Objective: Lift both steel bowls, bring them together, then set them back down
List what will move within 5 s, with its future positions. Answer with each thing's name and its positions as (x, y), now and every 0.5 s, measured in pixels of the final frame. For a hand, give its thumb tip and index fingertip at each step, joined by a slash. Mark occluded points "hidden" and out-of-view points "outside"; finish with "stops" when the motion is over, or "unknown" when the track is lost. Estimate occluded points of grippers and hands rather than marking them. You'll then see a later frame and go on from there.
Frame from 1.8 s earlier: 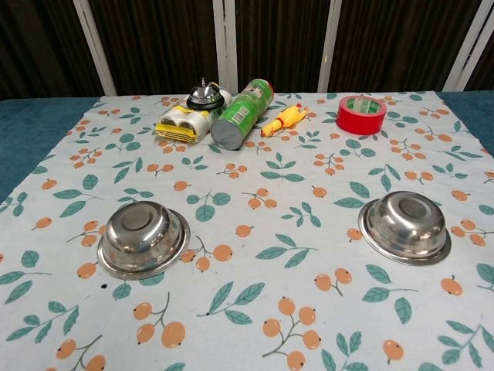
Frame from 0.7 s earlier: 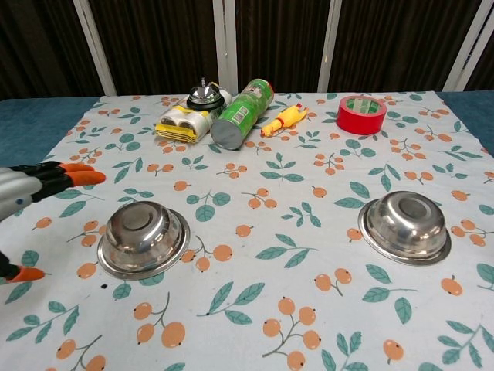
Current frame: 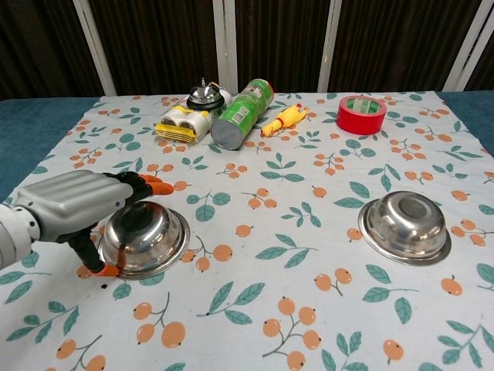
steel bowl: (144, 240) (147, 239) (142, 225) (116, 167) (107, 137) (107, 135) (113, 140) (113, 142) (113, 138) (120, 113) (149, 96)
steel bowl: (404, 228) (404, 228) (404, 228) (404, 228) (404, 228) (404, 228) (404, 230) (403, 232) (399, 217) (389, 153) (386, 120)
left robot hand: (118, 272)/(172, 189) (125, 272)/(176, 198) (121, 259)/(173, 191) (92, 205)/(148, 130) (86, 175)/(137, 98) (87, 172)/(137, 97) (93, 175)/(142, 103) (93, 177)/(141, 105) (93, 175)/(141, 101) (102, 153)/(148, 67) (132, 141)/(176, 41)
right robot hand: outside outside outside outside (443, 255)/(383, 178) (431, 251)/(376, 185) (428, 258)/(371, 192) (427, 258)/(373, 195) (423, 240)/(372, 177) (405, 174)/(376, 114) (396, 121)/(389, 102)

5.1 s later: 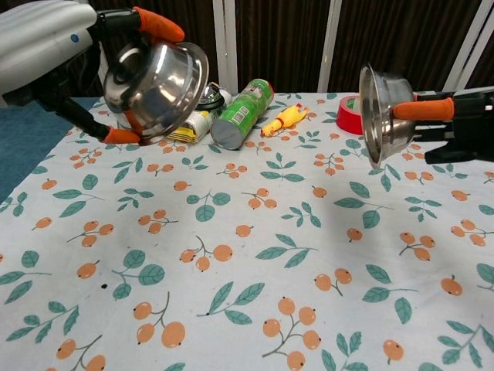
steel bowl: (156, 93) (212, 87) (234, 104) (233, 102) (235, 87) (244, 111) (246, 102) (205, 109) (167, 174) (149, 228) (153, 233)
steel bowl: (386, 116) (331, 123) (289, 110) (290, 108) (310, 115) (298, 112) (309, 119) (350, 144) (379, 193) (384, 217) (369, 238)
left robot hand: (139, 139)/(183, 37) (193, 140)/(238, 24) (213, 157)/(264, 43) (212, 156)/(265, 39) (211, 145)/(265, 17) (222, 163)/(280, 48) (217, 158)/(278, 34) (177, 160)/(234, 48) (142, 211)/(200, 129) (122, 259)/(187, 188) (126, 260)/(188, 184)
right robot hand: (395, 111)/(392, 102) (340, 106)/(340, 113) (303, 90)/(303, 113) (305, 88)/(304, 111) (324, 98)/(322, 114) (313, 91)/(311, 115) (326, 105)/(322, 123) (364, 153)/(354, 121) (401, 212)/(364, 154) (410, 241)/(358, 175) (384, 272)/(339, 191)

